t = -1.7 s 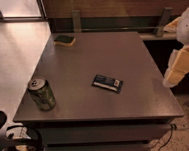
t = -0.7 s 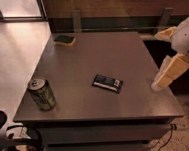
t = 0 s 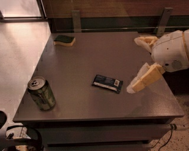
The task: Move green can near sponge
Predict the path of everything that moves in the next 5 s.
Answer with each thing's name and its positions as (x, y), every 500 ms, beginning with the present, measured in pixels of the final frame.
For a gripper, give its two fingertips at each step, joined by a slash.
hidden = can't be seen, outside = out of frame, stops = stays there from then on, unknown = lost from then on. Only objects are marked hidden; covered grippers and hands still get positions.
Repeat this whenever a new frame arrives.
robot gripper: (135, 40)/(129, 91) (124, 39)/(118, 91) (116, 40)/(110, 93) (109, 44)/(101, 96) (96, 52)/(88, 102) (85, 59)/(77, 109) (76, 62)/(68, 111) (68, 64)/(61, 113) (61, 65)/(53, 115) (52, 67)/(45, 119) (43, 74)/(37, 113)

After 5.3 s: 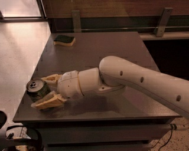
green soda can: (40, 94) (39, 95) (42, 91) (50, 82) (65, 63) (78, 47) (87, 38) (90, 34) (89, 34) (86, 37) (83, 39)
robot gripper: (38, 80)/(32, 106) (37, 81)/(31, 105) (40, 78)/(34, 100) (49, 70)/(43, 90) (64, 52)/(58, 68) (77, 37)/(71, 51) (86, 29)/(80, 41) (89, 25)/(84, 36) (88, 26)/(83, 36) (85, 29)/(81, 38) (82, 32)/(78, 41)

